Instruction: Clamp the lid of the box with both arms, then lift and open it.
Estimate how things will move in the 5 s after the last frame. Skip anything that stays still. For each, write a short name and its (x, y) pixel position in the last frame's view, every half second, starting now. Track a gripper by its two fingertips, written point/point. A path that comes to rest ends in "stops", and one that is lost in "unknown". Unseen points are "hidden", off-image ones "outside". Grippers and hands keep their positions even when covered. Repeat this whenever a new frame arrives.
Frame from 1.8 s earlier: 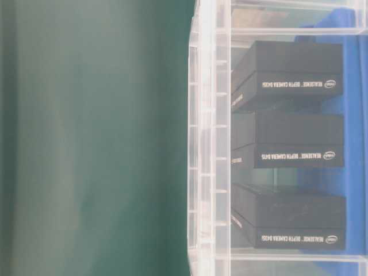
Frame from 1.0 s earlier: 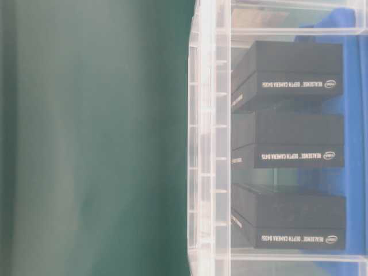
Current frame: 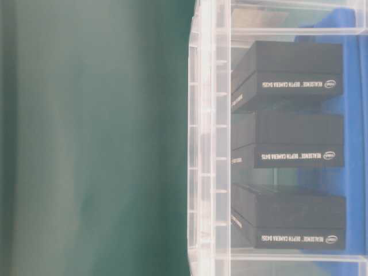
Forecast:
clear plastic box lid: (206, 145) (206, 145) (206, 145) (206, 145) (206, 145) (206, 145) (206, 145) (206, 145) (206, 145) (205, 145) (195, 145)
right gripper: outside outside outside outside outside outside outside outside (235, 3)/(235, 1) (234, 3)/(234, 1) (225, 3)/(225, 1)

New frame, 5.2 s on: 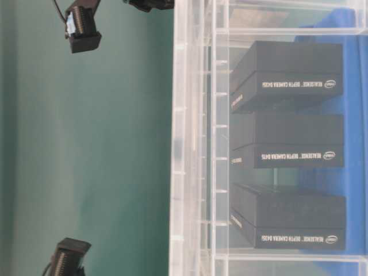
clear plastic box lid: (187, 145) (174, 145) (161, 145) (156, 145) (152, 145) (148, 144) (148, 142) (153, 144) (155, 152) (161, 161) (176, 162)
right gripper: (219, 3)/(219, 1) (206, 3)/(206, 1) (194, 3)/(194, 1) outside outside outside outside outside outside outside outside

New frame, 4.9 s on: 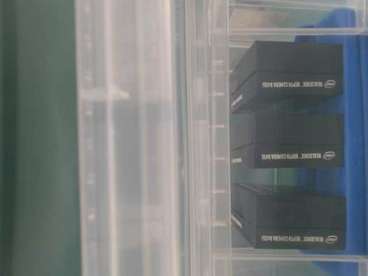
clear plastic box lid: (169, 162) (216, 159) (311, 154) (363, 152) hidden hidden hidden hidden hidden hidden hidden

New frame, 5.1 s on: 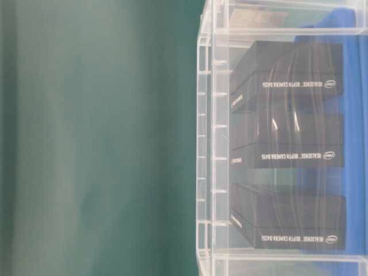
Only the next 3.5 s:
left gripper: outside outside outside outside outside (44, 239)/(51, 242) (57, 245)/(64, 248) (70, 255)/(77, 259)
right gripper: outside outside outside outside outside (32, 44)/(39, 41) (57, 30)/(64, 27) (77, 23)/(84, 20)

